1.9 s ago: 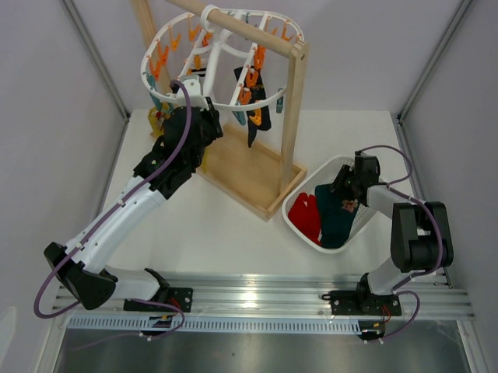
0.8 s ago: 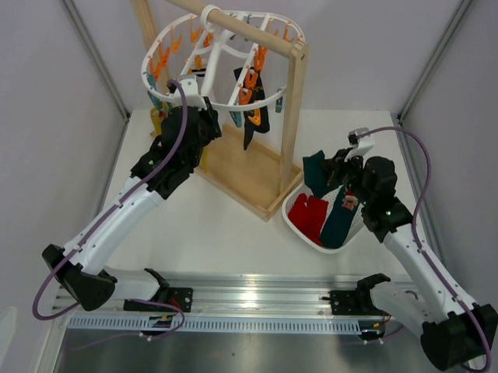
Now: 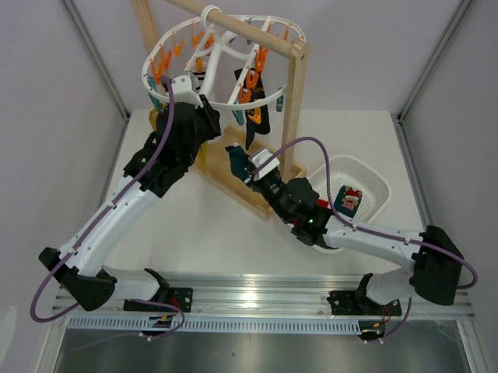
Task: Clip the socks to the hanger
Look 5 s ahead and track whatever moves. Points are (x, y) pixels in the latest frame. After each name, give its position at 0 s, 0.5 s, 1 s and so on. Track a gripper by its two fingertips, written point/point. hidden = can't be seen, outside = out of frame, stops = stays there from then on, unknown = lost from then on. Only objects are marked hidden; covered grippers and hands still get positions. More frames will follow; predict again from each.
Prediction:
dark green sock: (242, 165) (236, 159) (232, 154) (229, 155) (228, 154) (225, 152) (224, 152) (221, 148) (224, 143) stops
robot's left gripper: (210, 114)/(217, 112) (212, 114)/(218, 113) (213, 114)/(219, 113) (212, 114)/(218, 112) (211, 114)/(218, 112) (211, 114)/(218, 112) (211, 115)/(218, 112) (196, 119)/(218, 111) (168, 124)/(196, 114) (182, 135)/(210, 128) (221, 121)/(248, 118)
robot's right gripper: (243, 153)/(243, 153) (237, 138)/(237, 138) (234, 135)/(234, 135) (232, 135)/(232, 135) (231, 135)/(231, 135) (225, 134)/(225, 134) (224, 132)/(224, 132) (219, 136)/(224, 134) (210, 141)/(238, 130) (244, 145)/(277, 131) (301, 150)/(333, 147)

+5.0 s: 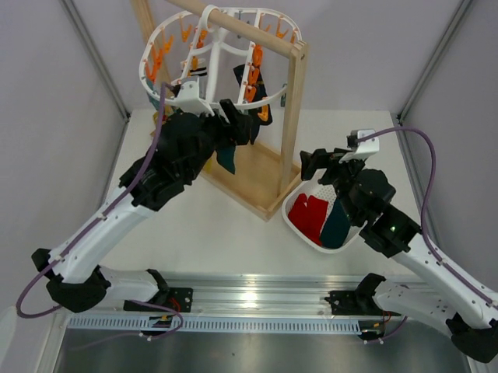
robot's left gripper: (223, 120)/(250, 117) (229, 115)/(254, 115) (229, 114)/(253, 116) (232, 111)/(255, 114) (235, 114)/(257, 117) (232, 112)/(254, 115) (234, 114)/(256, 118) (237, 114)/(259, 118) (240, 113)/(262, 117) (242, 111)/(262, 115) (247, 109)/(260, 112)
robot's right gripper: (302, 151)/(334, 148) (313, 159)/(344, 156) (310, 163)/(340, 157) (309, 165)/(339, 157) (307, 165)/(337, 157) (306, 166)/(335, 157) (306, 166)/(335, 157) (304, 168)/(333, 159) stops

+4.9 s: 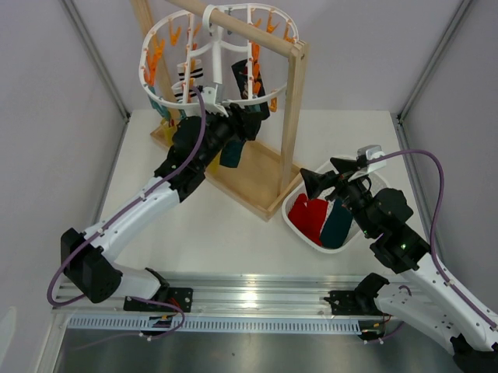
white round clip hanger: (219, 56) (218, 57) (219, 58) (223, 60) (226, 63) (224, 61) (221, 59) (219, 57) (221, 59) (224, 61) (226, 63)
dark green sock: (233, 141) (233, 141) (230, 146) (214, 145) (206, 154) (213, 142) (224, 148) (230, 143) (223, 143) (214, 143) (200, 146)
robot's left gripper: (247, 110)/(261, 112) (244, 110)/(256, 111) (219, 109)/(232, 110) (199, 110)/(213, 110) (190, 110)/(205, 109) (190, 118)/(211, 120) (214, 126)/(233, 135) (205, 122)/(226, 123) (170, 119)/(192, 111) (154, 118)/(175, 108) (153, 117)/(173, 107)
robot's right gripper: (302, 168)/(331, 158) (299, 169)/(326, 158) (295, 170)/(321, 159) (293, 171)/(319, 160) (291, 172)/(317, 160) (290, 173)/(316, 161) (288, 175)/(313, 162) (282, 173)/(308, 159) (266, 167)/(290, 149) (248, 156)/(271, 136) (235, 146)/(255, 126)

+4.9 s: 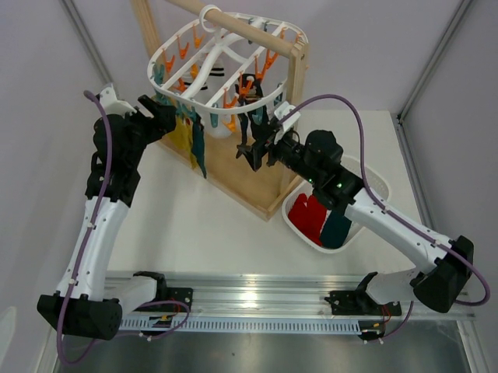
dark green sock: (198, 146) (214, 145) (213, 145) (216, 145) (216, 145) (210, 145) stops
robot's left gripper: (152, 117)/(173, 107) (154, 117)/(175, 108) (154, 117)/(174, 108) (154, 117)/(174, 108) (155, 118)/(175, 108) (163, 120)/(182, 112) (197, 117)/(214, 117) (206, 114)/(222, 113) (212, 114)/(228, 115) (217, 111)/(230, 113) (225, 112)/(230, 113)
robot's right gripper: (238, 145)/(259, 125) (226, 142)/(243, 123) (230, 128)/(247, 114) (225, 130)/(238, 118) (227, 123)/(232, 118) (223, 123)/(228, 118) stops

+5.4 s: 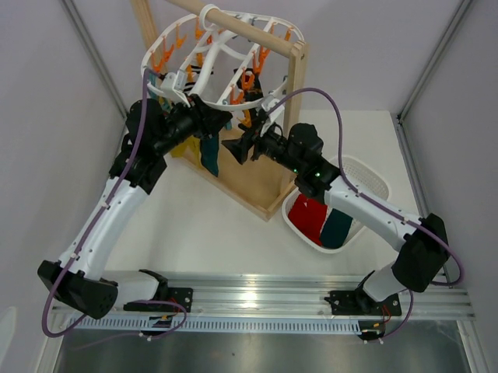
dark green Santa sock: (340, 218) (340, 218) (340, 218) (339, 218) (335, 208) (316, 186) (257, 191) (250, 173) (245, 160) (244, 159) (244, 156)
robot's right gripper: (223, 140)/(239, 125) (261, 157)/(285, 143) (324, 178)/(348, 182) (344, 195)/(361, 204) (348, 200)/(348, 200) (314, 166)/(314, 166) (250, 175)/(250, 175) (243, 161)/(243, 161) (242, 149)/(242, 149) (241, 145)/(241, 145) (241, 142)/(241, 142)

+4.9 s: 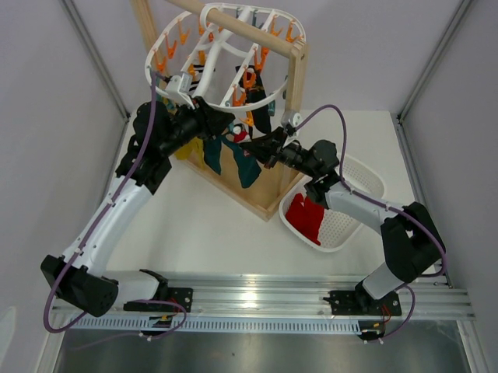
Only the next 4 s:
dark green Santa sock: (244, 156) (243, 154) (243, 153) (243, 154) (231, 153) (230, 150) (231, 151) (232, 148) (228, 151)
robot's left gripper: (228, 115)/(233, 115) (229, 115)/(233, 116) (225, 114)/(235, 115) (215, 112)/(236, 113) (200, 114)/(223, 113) (181, 125)/(206, 122) (187, 134)/(211, 130) (129, 157)/(160, 154) (70, 216)/(101, 210)
robot's right gripper: (241, 142)/(241, 142) (240, 138)/(240, 138) (239, 138)/(239, 138) (238, 140)/(239, 137) (230, 156)/(238, 141) (230, 164)/(247, 144) (275, 150)/(303, 139) (371, 159)/(406, 166) (405, 192)/(440, 200)

